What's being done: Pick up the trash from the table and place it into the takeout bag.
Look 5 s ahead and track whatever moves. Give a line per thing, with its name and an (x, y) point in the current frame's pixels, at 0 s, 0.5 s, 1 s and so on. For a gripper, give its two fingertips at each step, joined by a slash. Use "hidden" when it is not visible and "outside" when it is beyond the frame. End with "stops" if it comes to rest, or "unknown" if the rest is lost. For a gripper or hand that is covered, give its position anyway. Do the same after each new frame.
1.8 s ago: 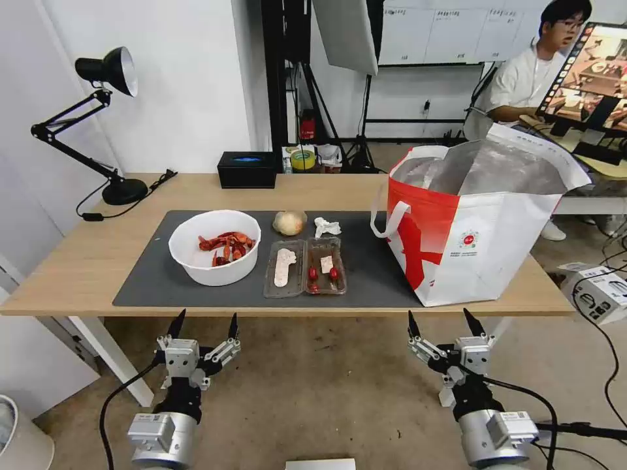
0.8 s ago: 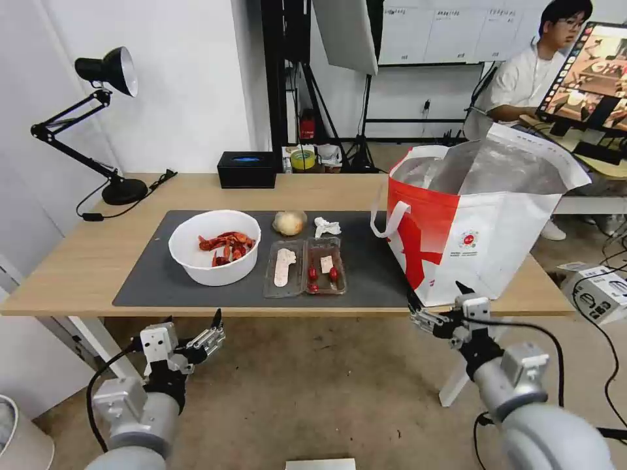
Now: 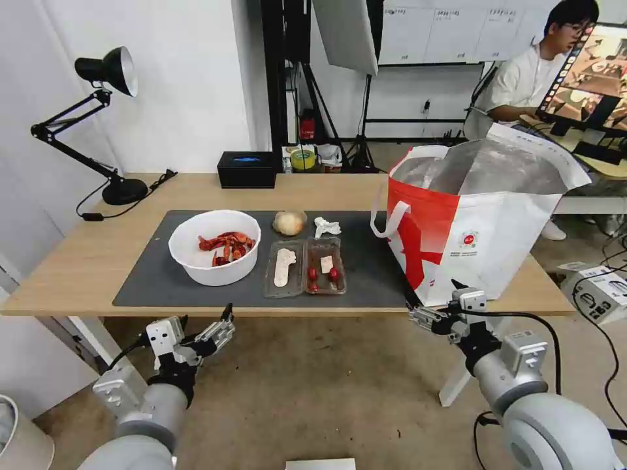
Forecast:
robot's left gripper: (175, 320)/(224, 309) (213, 312)/(244, 288) (238, 315)/(263, 286) (281, 311)/(303, 281) (290, 307)/(311, 280) (282, 304)/(304, 277) (288, 302)/(310, 275) (291, 301)/(313, 274) (292, 299)/(314, 271) (292, 285)/(311, 256) (285, 272)/(303, 244)
robot's right gripper: (455, 283)/(406, 292) (450, 281)/(402, 290) (440, 280)/(393, 292) (440, 285)/(393, 296) (442, 287)/(395, 298) (443, 289)/(396, 299) (443, 289)/(397, 298) (444, 290)/(397, 299) (443, 290)/(397, 299) (437, 292)/(392, 301) (436, 293)/(390, 302)

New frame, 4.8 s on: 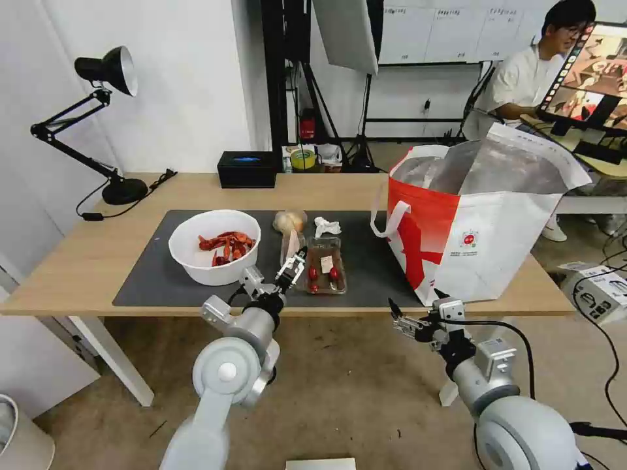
robot's left gripper: (287, 275)/(305, 247) (284, 268)/(302, 240) (290, 266)/(307, 237) (309, 266)/(328, 237) (316, 260)/(342, 237) (312, 252)/(336, 257) (323, 268)/(325, 269) (329, 273)/(329, 273) (329, 273)/(329, 273) (325, 273)/(325, 273) (322, 274)/(322, 275)
robot's right gripper: (436, 292)/(390, 301) (436, 293)/(391, 302) (435, 292)/(390, 301) (442, 292)/(396, 300) (448, 295)/(400, 302) (446, 293)/(399, 298) (429, 285)/(386, 286) (414, 267)/(381, 256) (377, 259)/(353, 239) (360, 257)/(335, 239) (350, 257)/(324, 241)

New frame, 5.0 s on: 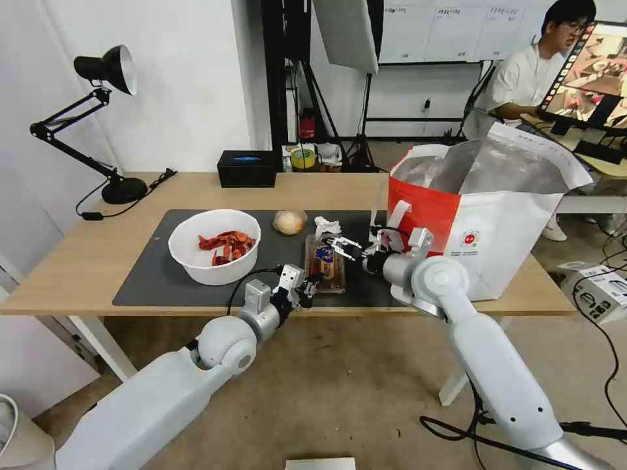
clear plastic clamshell container: (325, 264) (325, 264) (325, 264) (325, 264) (319, 265) (318, 267) (317, 263) (319, 251) (320, 240) (365, 162) (470, 121)
robot's left gripper: (322, 274)/(322, 275) (323, 274)/(323, 274) (323, 273)/(323, 273) (323, 273)/(323, 273) (324, 275)/(324, 275) (322, 273)/(322, 273) (316, 272)/(316, 272) (282, 272)/(287, 274) (245, 281)/(272, 290) (221, 282)/(261, 294) (225, 288)/(265, 300)
robot's right gripper: (350, 257)/(324, 241) (345, 260)/(318, 245) (340, 264)/(314, 250) (333, 262)/(306, 248) (326, 264)/(303, 252) (323, 266)/(314, 262) (321, 264)/(320, 264) (320, 258)/(320, 258) (319, 245)/(319, 245) (367, 154)/(367, 153) (482, 109)/(482, 109)

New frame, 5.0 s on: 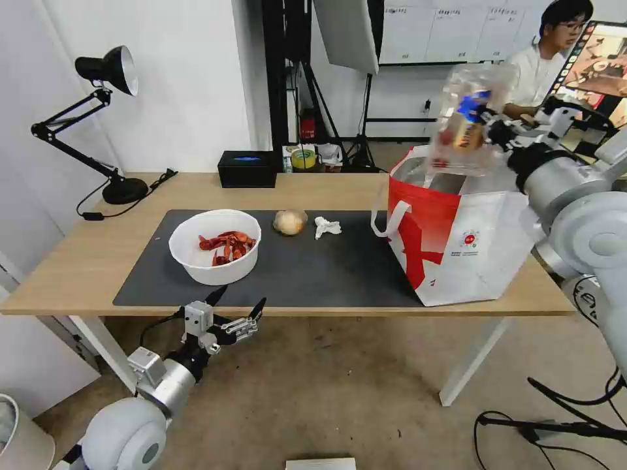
clear plastic clamshell container: (470, 121) (489, 140) (471, 164) (458, 186) hidden hidden hidden hidden hidden hidden hidden
robot's left gripper: (225, 288)/(265, 300) (230, 285)/(270, 298) (231, 287)/(270, 301) (229, 285)/(269, 299) (220, 281)/(260, 294) (215, 282)/(255, 295) (207, 294)/(247, 307) (199, 303)/(239, 315) (198, 309)/(237, 322) stops
robot's right gripper: (482, 109)/(482, 109) (501, 131)/(501, 131) (484, 157)/(477, 153) (484, 156)/(456, 143) (430, 150)/(390, 157) (404, 226)/(365, 244) (409, 262)/(369, 277) (407, 301)/(368, 313) (402, 306)/(363, 317) (390, 293)/(352, 307) (356, 255)/(319, 270)

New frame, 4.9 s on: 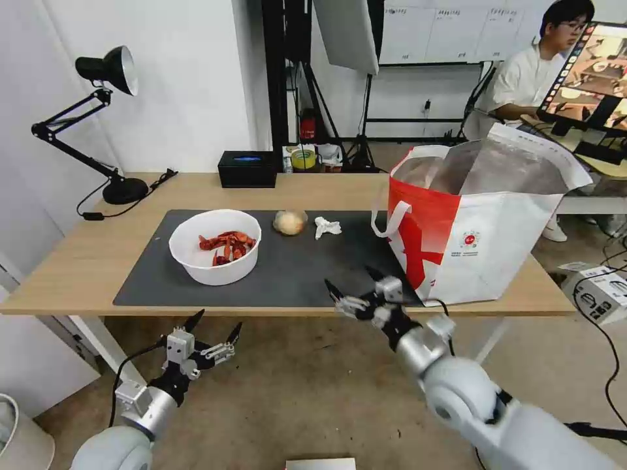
crumpled white tissue: (326, 227) (326, 227) (326, 227) (326, 227) (326, 227) (326, 227) (326, 227) (325, 226) (325, 225) (324, 220) (319, 217)
robot's left gripper: (202, 312)/(241, 324) (199, 318)/(239, 330) (196, 320)/(237, 331) (195, 321)/(236, 333) (195, 318)/(236, 330) (195, 318)/(236, 330) (195, 319)/(236, 331) (195, 323)/(236, 335) stops
robot's right gripper: (362, 264)/(325, 279) (336, 234)/(298, 246) (343, 220)/(307, 226) (350, 213)/(316, 218) (346, 214)/(313, 220) (343, 219)/(311, 226) (343, 223)/(310, 229) (338, 227)/(319, 230) (331, 228)/(329, 229) (331, 224)/(330, 224) (327, 220)/(327, 220)

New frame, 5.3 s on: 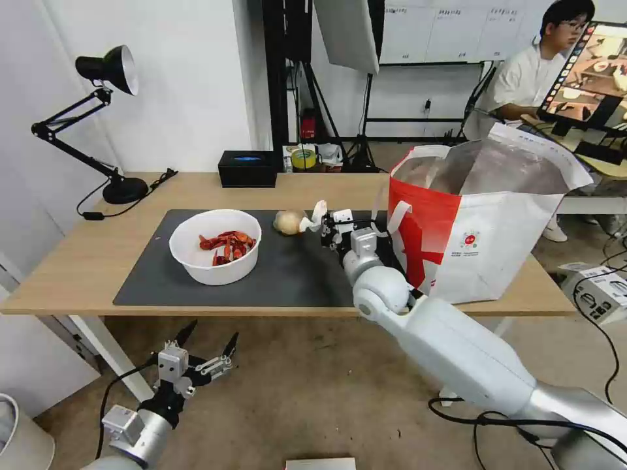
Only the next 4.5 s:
crumpled white tissue: (315, 217) (342, 191) (411, 135) (429, 144) (446, 153) hidden hidden hidden hidden hidden
robot's left gripper: (196, 324)/(238, 335) (193, 320)/(237, 332) (194, 316)/(239, 330) (199, 313)/(243, 327) (198, 313)/(242, 327) (197, 314)/(241, 328) (197, 312)/(241, 326) (194, 307)/(238, 320) stops
robot's right gripper: (325, 217)/(325, 217) (358, 185)/(358, 185) (424, 134)/(424, 134) (463, 139)/(463, 139) (471, 150)/(467, 150) (489, 149)/(456, 149) (496, 154)/(445, 154) (447, 156)/(399, 162) (407, 214)/(363, 231) (411, 269)/(367, 282)

